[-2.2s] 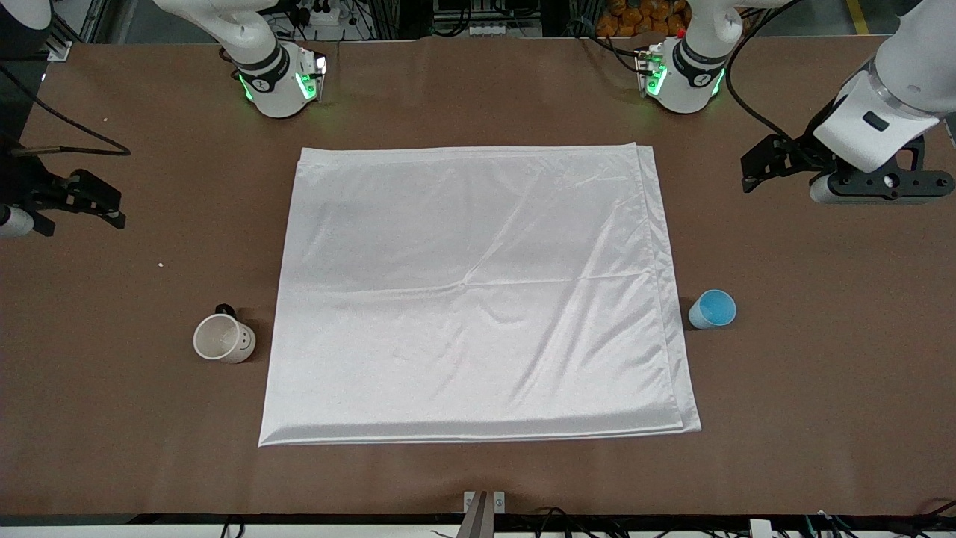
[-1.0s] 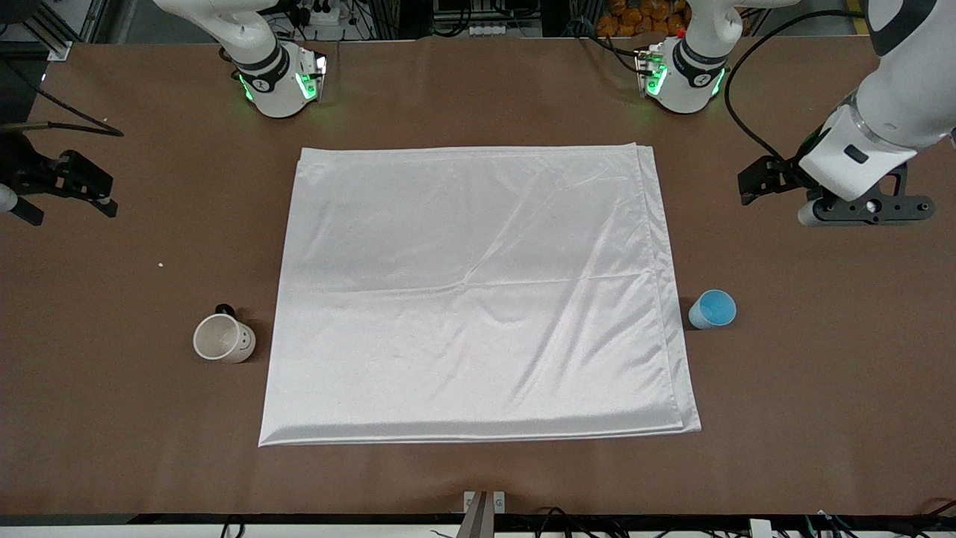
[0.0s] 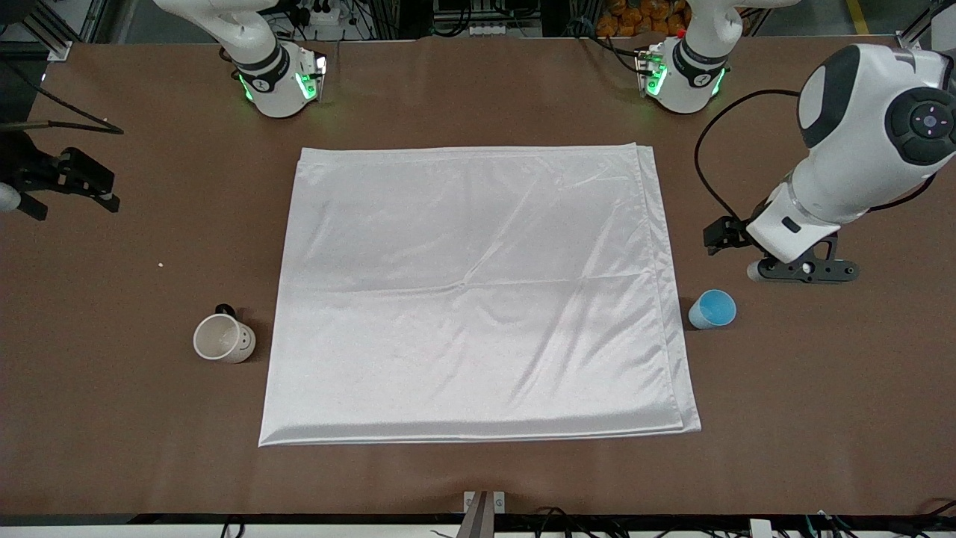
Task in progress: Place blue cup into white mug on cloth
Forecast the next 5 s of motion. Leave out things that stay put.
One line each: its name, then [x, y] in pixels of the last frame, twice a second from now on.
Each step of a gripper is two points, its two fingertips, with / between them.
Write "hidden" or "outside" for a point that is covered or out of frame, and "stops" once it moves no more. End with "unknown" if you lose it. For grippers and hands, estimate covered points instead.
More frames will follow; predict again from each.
white mug: [224, 338] [224, 338] [224, 338] [224, 338] [224, 338] [224, 338] [224, 338] [232, 340] [253, 346] [292, 344] [396, 314]
robot's left gripper: [712, 251]/[765, 252] [694, 267]/[743, 269] [682, 279]/[729, 282] [678, 288]/[724, 292] [676, 300]/[720, 303] [670, 305]/[712, 309] [674, 307]/[715, 311] [674, 307]/[714, 311] [685, 310]/[698, 312] [692, 312]/[694, 313] [693, 313]/[695, 313]
robot's right gripper: [48, 214]/[115, 207] [62, 207]/[126, 199] [107, 211]/[163, 204] [142, 240]/[192, 233] [182, 270]/[226, 265] [198, 295]/[237, 289] [209, 306]/[242, 302] [223, 312]/[238, 311] [231, 324]/[239, 323] [297, 317]/[305, 317] [407, 283]/[416, 283]

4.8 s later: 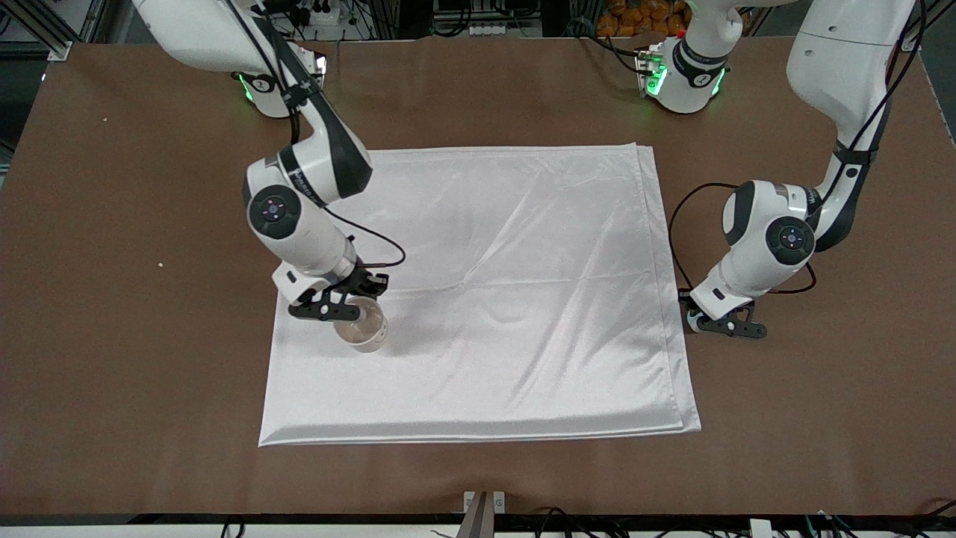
white mug: [360, 324] [450, 299] [481, 293] [498, 290] stops
blue cup: [713, 309] [714, 314] [724, 316] [737, 317] [688, 292] [623, 262] [567, 245] [525, 250] [510, 266] [505, 277] [504, 282]
robot's left gripper: [693, 313]/[695, 313] [697, 315]/[699, 316] [710, 322]/[712, 323] [723, 316]/[725, 317] [696, 291]/[698, 292] [616, 253]/[618, 254] [534, 234]/[536, 234] [500, 244]/[502, 245] [490, 263]/[492, 264] [488, 274]/[489, 274] [488, 277]/[490, 277]
robot's right gripper: [364, 295]/[373, 296] [460, 268]/[468, 268] [489, 263]/[497, 263] [499, 263]/[512, 263] [464, 264]/[507, 267] [361, 255]/[412, 259] [209, 231]/[266, 236] [107, 229]/[164, 239] [67, 218]/[128, 222] [60, 221]/[122, 219] [73, 220]/[135, 217]

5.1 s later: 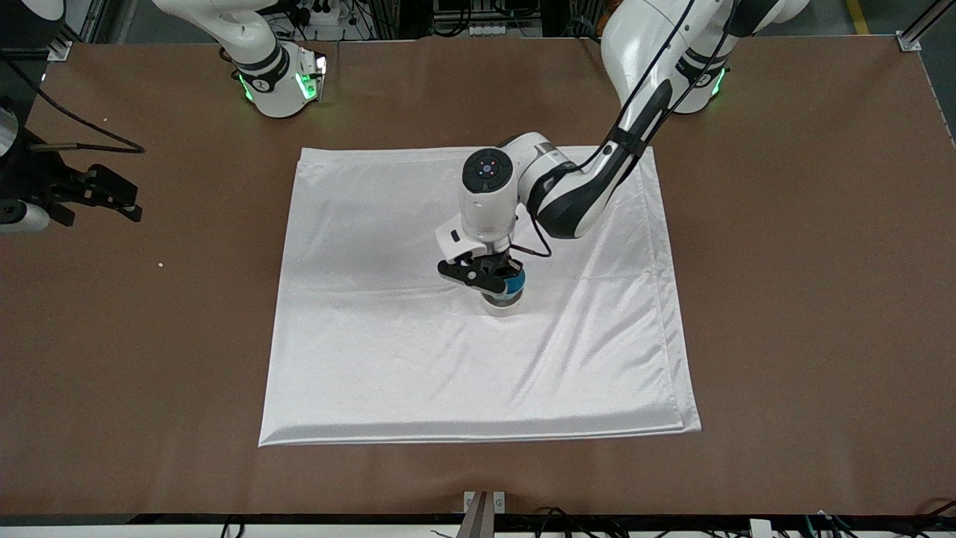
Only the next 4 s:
robot's left gripper: [488, 277]/[489, 277] [476, 273]/[500, 281] [464, 271]/[506, 285] [490, 251]/[539, 262] [556, 213]/[612, 217] [643, 177]/[703, 176] [738, 165]/[798, 164] [745, 171]/[804, 172] [745, 175]/[804, 175]
robot's right gripper: [75, 220]/[137, 216] [66, 220]/[128, 215] [60, 220]/[122, 215] [55, 219]/[117, 216] [68, 220]/[130, 215] [57, 224]/[120, 217] [54, 224]/[118, 216] stops

